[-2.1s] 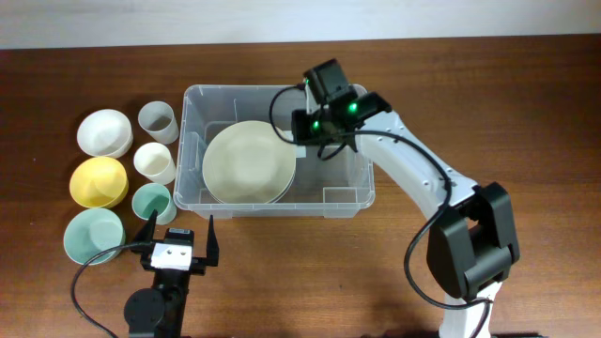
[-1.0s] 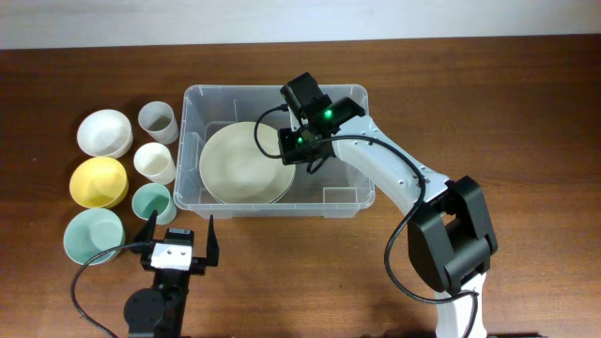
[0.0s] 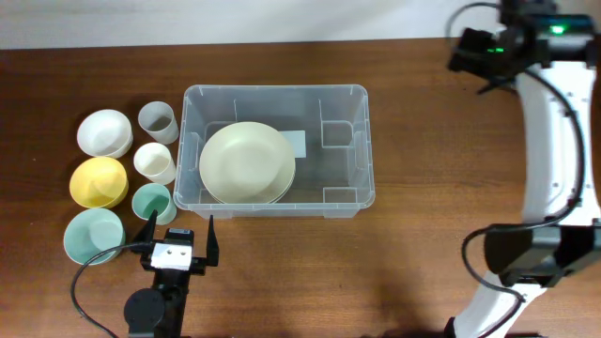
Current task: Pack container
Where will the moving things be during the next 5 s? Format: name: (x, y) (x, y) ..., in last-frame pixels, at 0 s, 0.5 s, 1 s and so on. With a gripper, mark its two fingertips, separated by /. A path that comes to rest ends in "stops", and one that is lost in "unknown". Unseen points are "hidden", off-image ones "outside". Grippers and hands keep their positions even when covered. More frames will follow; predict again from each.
mint green bowl: (94, 236) (94, 236) (94, 236) (94, 236) (94, 236) (94, 236) (93, 234) (92, 231) (91, 228) (45, 210) (125, 149)
robot's left gripper: (157, 211)/(209, 217) (157, 211)/(209, 217) (157, 211)/(209, 217) (132, 201)/(192, 201) (96, 141)/(161, 143) (47, 189)/(94, 158) (60, 262)/(84, 218) (83, 274)/(102, 234) (94, 253)/(94, 253) (49, 276)/(49, 276) (65, 120)/(65, 120)
robot's right gripper: (461, 63)/(510, 82) (496, 98)/(539, 123) (493, 96)/(536, 121) stops

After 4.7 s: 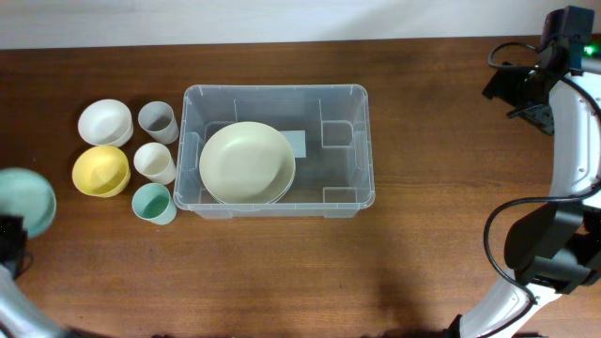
mint green bowl: (22, 202) (193, 113) (297, 109) (319, 136) (318, 140) (319, 144) (320, 150) stops
yellow bowl: (101, 171) (101, 171) (101, 171) (101, 171) (101, 171) (101, 171) (101, 171) (101, 171) (101, 171) (105, 171) (50, 147)
robot's left gripper: (21, 232)/(21, 231) (172, 78)/(172, 78) (294, 116)/(294, 116) (300, 134)/(300, 134) (300, 136)/(300, 136) (298, 137)/(303, 137) (294, 129)/(311, 132) (168, 90)/(215, 82) (80, 190)/(108, 152) (109, 212)/(121, 188) (68, 196)/(68, 196)

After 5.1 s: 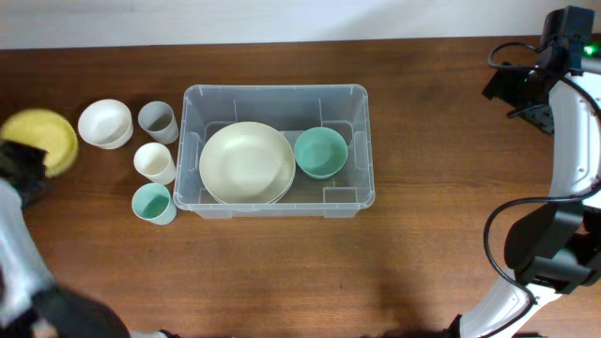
yellow bowl: (39, 143) (249, 73) (323, 129) (324, 148) stops
white bowl: (105, 124) (105, 124) (105, 124) (105, 124) (105, 124) (105, 124) (104, 127) (112, 122) (149, 49) (266, 92) (329, 133)
robot's left gripper: (40, 176)/(40, 175) (233, 75)/(233, 75) (304, 123)/(304, 123) (299, 136)/(309, 139) (252, 99)/(292, 104) (54, 136)/(86, 99) (86, 183)/(109, 148) (99, 164)/(99, 164) (90, 65)/(90, 65) (294, 105)/(294, 105) (305, 128)/(305, 128)

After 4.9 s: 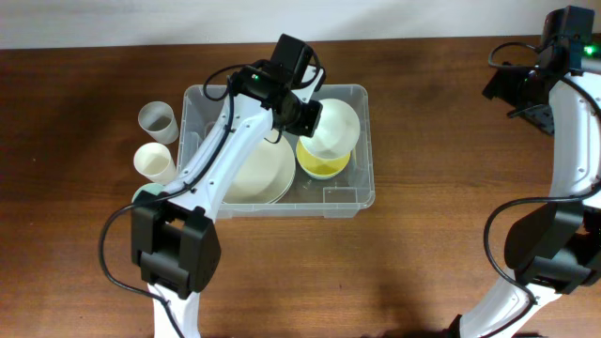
white bowl: (330, 129) (325, 148) stops
robot's left gripper: (306, 123)/(306, 123) (298, 133)/(313, 137) (248, 78)/(293, 87) (86, 113)/(126, 84) (81, 147)/(119, 120) (107, 123)/(150, 110) (132, 137)/(169, 125) (127, 95)/(127, 95) (120, 50)/(143, 46) (100, 127)/(124, 115) (110, 116)/(134, 106)

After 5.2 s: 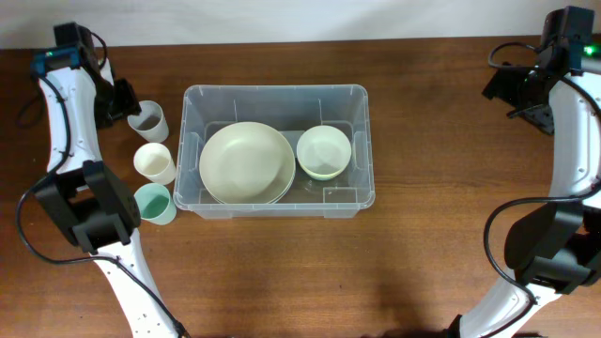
gray cup: (148, 121) (149, 122) (125, 38) (208, 97) (291, 156) (310, 178) (305, 189) stops
robot's left gripper: (116, 123)/(140, 114) (136, 128)/(136, 128) (121, 43)/(121, 43) (278, 114)/(279, 115) (301, 154)/(301, 154) (305, 167)/(305, 167) (305, 167)/(305, 167) (302, 136)/(314, 151) (238, 78)/(263, 86) (117, 117)/(142, 105) (131, 166)/(153, 153)

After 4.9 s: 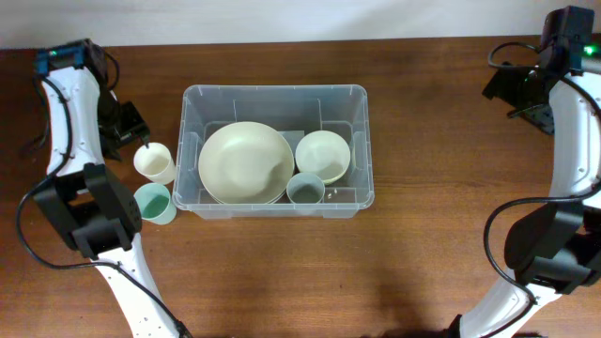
cream cup: (155, 163) (157, 159) (143, 95) (261, 108) (296, 139) (301, 170) (303, 178) (305, 187) stops
robot's left gripper: (127, 161)/(150, 148) (150, 171)/(150, 171) (122, 108)/(123, 107) (269, 103)/(269, 103) (287, 148)/(288, 148) (292, 168)/(293, 168) (295, 171)/(299, 173) (273, 152)/(307, 168) (180, 101)/(227, 97) (117, 148)/(166, 128) (108, 209)/(150, 178)

